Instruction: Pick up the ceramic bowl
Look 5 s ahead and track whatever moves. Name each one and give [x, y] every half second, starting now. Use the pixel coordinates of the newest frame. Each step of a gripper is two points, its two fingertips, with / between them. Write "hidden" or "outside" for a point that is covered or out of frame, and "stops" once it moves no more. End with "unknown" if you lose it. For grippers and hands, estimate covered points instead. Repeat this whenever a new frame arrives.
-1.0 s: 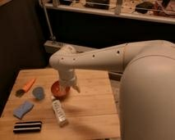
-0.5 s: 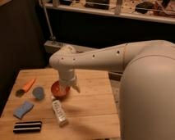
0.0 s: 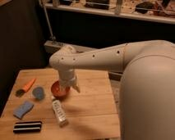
robot's right gripper: [61, 92]/[78, 90] [61, 92]/[78, 90] [61, 92]/[78, 90] [61, 92]/[78, 90] [60, 87]/[77, 86] [62, 79]/[78, 80] [62, 79]/[78, 81] [61, 83]/[76, 84] [61, 89]/[75, 90] [65, 92]/[69, 92] [66, 89]/[67, 89]

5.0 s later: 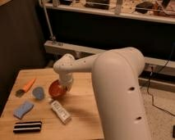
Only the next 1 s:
red ceramic bowl: [58, 89] [60, 86] [62, 83]
robot's right gripper: [66, 89]/[67, 89] [68, 84]/[70, 84] [73, 82]/[74, 82]

